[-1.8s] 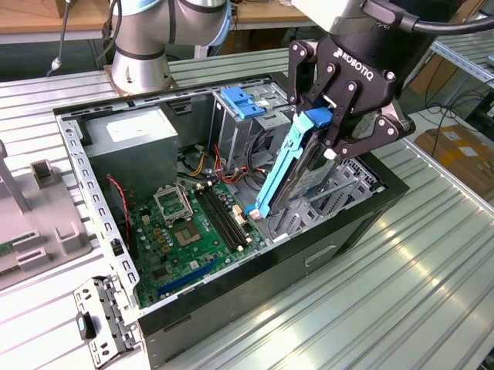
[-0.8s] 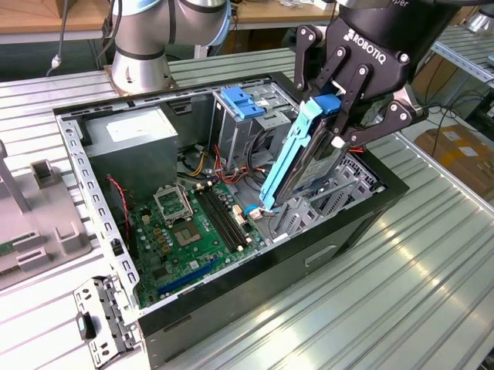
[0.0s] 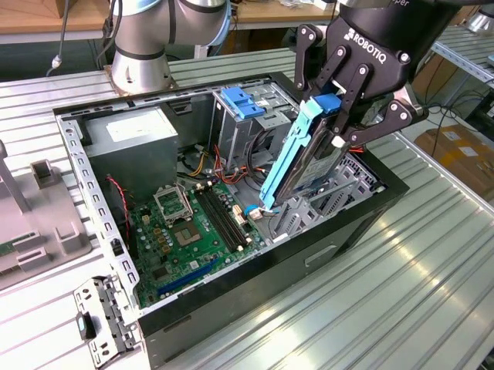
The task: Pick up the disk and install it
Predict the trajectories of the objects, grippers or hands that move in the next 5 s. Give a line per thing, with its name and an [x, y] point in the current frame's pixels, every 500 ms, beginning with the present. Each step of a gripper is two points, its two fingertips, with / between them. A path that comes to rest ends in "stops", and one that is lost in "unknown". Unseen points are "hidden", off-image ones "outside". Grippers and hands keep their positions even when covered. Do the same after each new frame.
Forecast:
hard disk in blue caddy: [323, 143] [328, 141] [333, 139] [338, 138] [344, 136] [350, 134] [356, 133] [363, 131] [370, 129] [375, 127] [381, 125]
gripper: [305, 136]/[322, 153] [307, 136]/[323, 153] [311, 135]/[328, 152] [319, 133]/[335, 149] [325, 131]/[341, 147] [333, 128]/[349, 144] [339, 126]/[355, 142] [346, 125]/[362, 140] [352, 123]/[368, 138] [358, 121]/[374, 136] [364, 119]/[380, 134]

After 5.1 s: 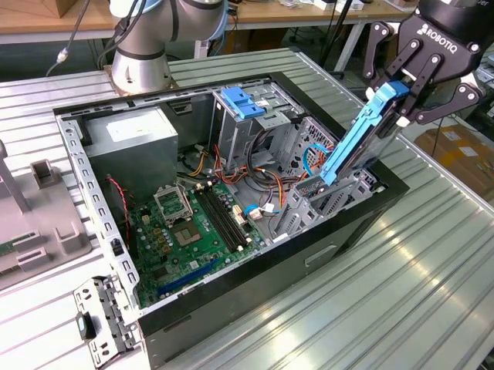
hard disk in blue caddy: [383, 124] [388, 123] [392, 122] [395, 121] [398, 120] [401, 119] [403, 118] [404, 118] [404, 118] stops
gripper: [366, 119]/[382, 133] [373, 117]/[388, 131] [376, 116]/[392, 130] [379, 116]/[395, 130] [383, 115]/[398, 129] stops

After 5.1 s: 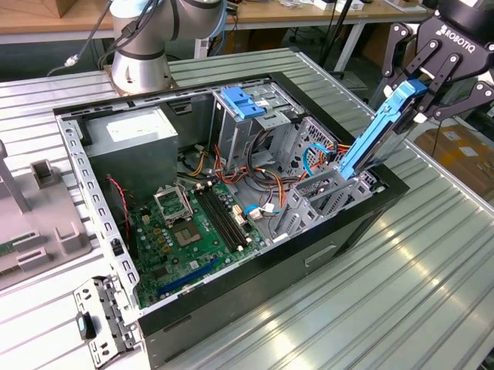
hard disk in blue caddy: [401, 120] [394, 123] [384, 128] [378, 130] [374, 131] [372, 132] [372, 132] [371, 133] [370, 134] stops
gripper: [386, 114]/[401, 128] [379, 118]/[394, 132] [369, 122]/[385, 137] [363, 124]/[379, 138] [359, 125]/[374, 139] [358, 125]/[373, 140] [358, 126]/[372, 141] [357, 127]/[372, 142] [356, 128]/[371, 143] stops

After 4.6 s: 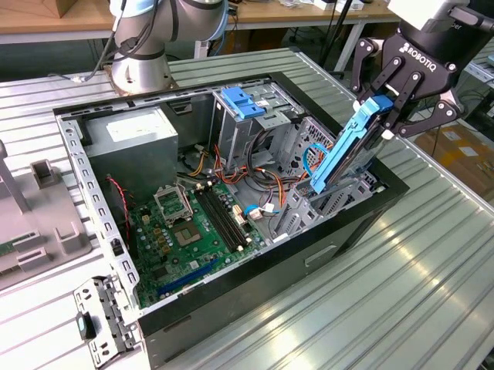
hard disk in blue caddy: [369, 136] [368, 137] [366, 137] [363, 137] [358, 138] [354, 141] [350, 144] [348, 147] [346, 149] [345, 152] [344, 154]
gripper: [356, 130]/[370, 144] [355, 131]/[369, 146] [353, 132]/[368, 147] [350, 131]/[364, 145] [347, 134]/[361, 148] [341, 134]/[355, 148] [338, 138]/[351, 152] [336, 141]/[349, 154] [335, 143]/[348, 157] [334, 145]/[347, 159] [333, 147]/[345, 161]

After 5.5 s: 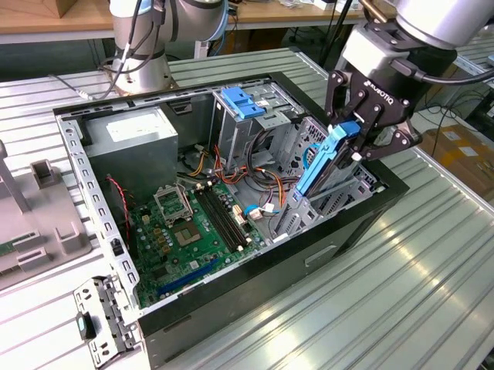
hard disk in blue caddy: [342, 156] [341, 158] [334, 169] [318, 191] [312, 200] stops
gripper: [331, 149]/[344, 163] [330, 151]/[343, 165] [329, 153]/[342, 167] [329, 153]/[342, 167] [328, 151]/[343, 169] [331, 155]/[340, 165] [335, 160]/[335, 161] stops

